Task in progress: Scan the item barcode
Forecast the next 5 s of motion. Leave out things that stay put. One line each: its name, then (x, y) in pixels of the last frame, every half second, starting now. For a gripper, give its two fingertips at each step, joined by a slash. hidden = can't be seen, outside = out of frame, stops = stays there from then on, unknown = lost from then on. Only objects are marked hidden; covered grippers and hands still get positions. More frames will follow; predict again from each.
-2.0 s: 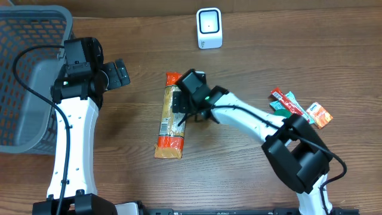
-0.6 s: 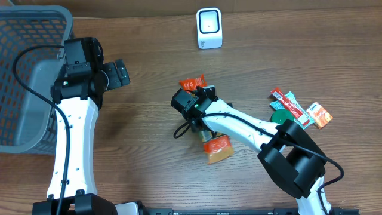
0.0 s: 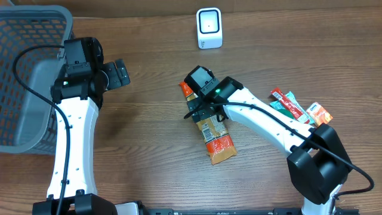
spaghetti packet with orange ends: (208, 120) (208, 121) (210, 128) (214, 139) (215, 138) (217, 137) (217, 137) (218, 138) (222, 140) stops
right gripper: (195, 112)/(221, 102) (192, 115)/(218, 105) (197, 127)/(215, 116) (200, 139)/(216, 123) (199, 137)/(216, 122) (203, 133)/(215, 122) (205, 132)/(214, 124) (205, 134)/(216, 124) (206, 139)/(222, 124) (210, 141)/(224, 127) (214, 140)/(224, 131)

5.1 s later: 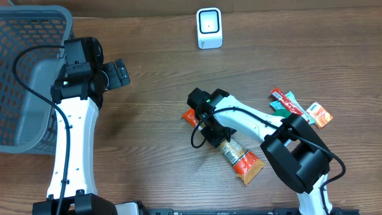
spaghetti packet with orange ends: (223, 142) (221, 140) (218, 136) (217, 124) (223, 102) (243, 29) (204, 9) (188, 4) (197, 3) (210, 3) (236, 20)
right gripper: (215, 140)/(224, 131) (214, 138)/(223, 130) (212, 135)/(221, 127) (212, 127)/(223, 119) (217, 105)/(228, 98) (234, 31)/(248, 25) (197, 17)/(205, 8) (183, 10)/(187, 1) (193, 8)/(197, 1) (205, 8)/(210, 0) (226, 22)/(236, 17)

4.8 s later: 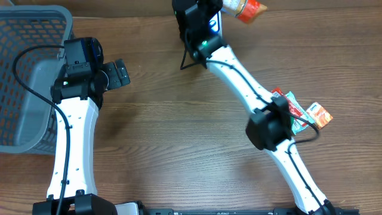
spaghetti packet with orange ends: (221, 1) (258, 49) (250, 85) (248, 99) stops
right gripper: (212, 6)/(218, 0) (248, 45)/(263, 42) (244, 73)/(255, 72) (240, 83)/(265, 83) (244, 66)/(283, 66) (245, 62)/(286, 61) (245, 62)/(286, 62) (245, 62)/(286, 62) (247, 53)/(289, 53) (257, 46)/(304, 45) (302, 61)/(358, 55)

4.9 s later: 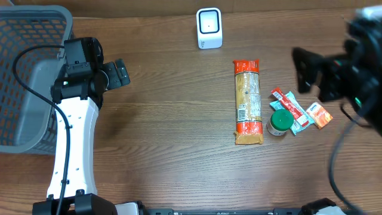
left gripper: (81, 84)/(124, 73) (81, 84)/(124, 73) (81, 84)/(124, 73) (81, 84)/(124, 73) (81, 84)/(124, 73) (81, 84)/(124, 73) (81, 84)/(124, 73) (81, 84)/(123, 73) (81, 84)/(123, 72) (64, 105)/(112, 92) (51, 133)/(104, 119)
right gripper: (296, 51)/(353, 44) (324, 103)/(375, 98) (311, 116)/(356, 106) (297, 118)/(338, 108) (282, 121)/(318, 114) (282, 123)/(316, 118) stops

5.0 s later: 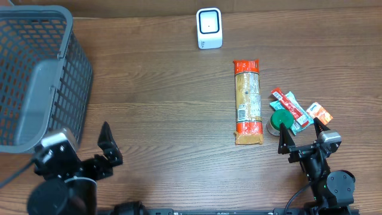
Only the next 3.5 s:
left gripper: (53, 135)/(106, 122) (66, 125)/(120, 122) (92, 118)/(136, 117) (112, 122)/(148, 119) (116, 124)/(153, 124) stops

